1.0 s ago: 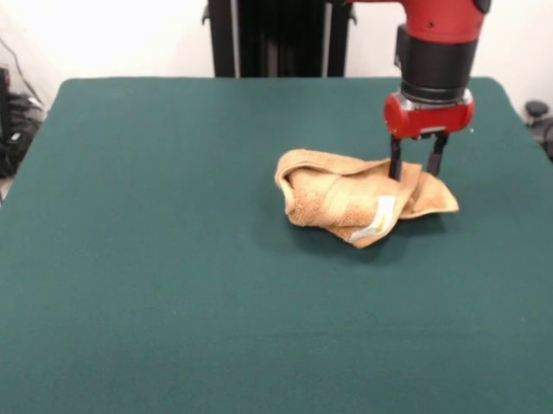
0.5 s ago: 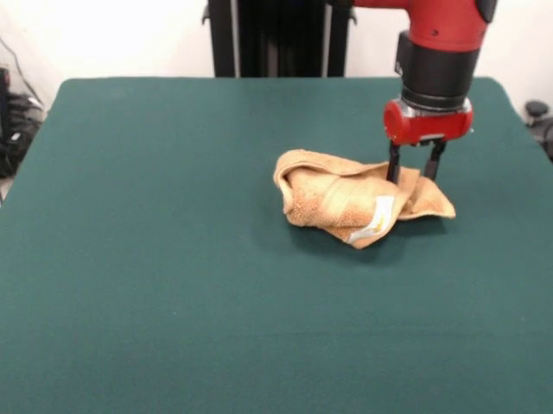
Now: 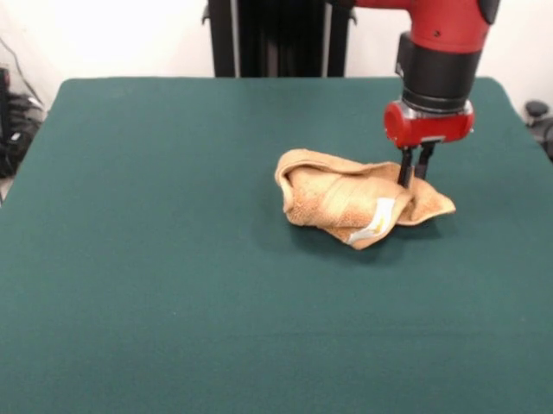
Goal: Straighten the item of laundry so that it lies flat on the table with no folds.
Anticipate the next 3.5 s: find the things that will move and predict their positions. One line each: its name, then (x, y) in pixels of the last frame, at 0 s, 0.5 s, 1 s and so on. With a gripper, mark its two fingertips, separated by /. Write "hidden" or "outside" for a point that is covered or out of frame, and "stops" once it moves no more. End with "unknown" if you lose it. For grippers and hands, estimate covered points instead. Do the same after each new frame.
orange towel: (355, 198) (353, 198) (334, 205) (289, 219) (291, 237) (308, 241) (329, 242) (354, 245)
gripper: (414, 188)/(413, 188) (413, 188)/(413, 188) (401, 194)/(401, 194) (375, 209)/(374, 209) (382, 214)/(381, 214) (405, 207)/(404, 207) (426, 204)/(425, 204) (444, 201)/(427, 205)

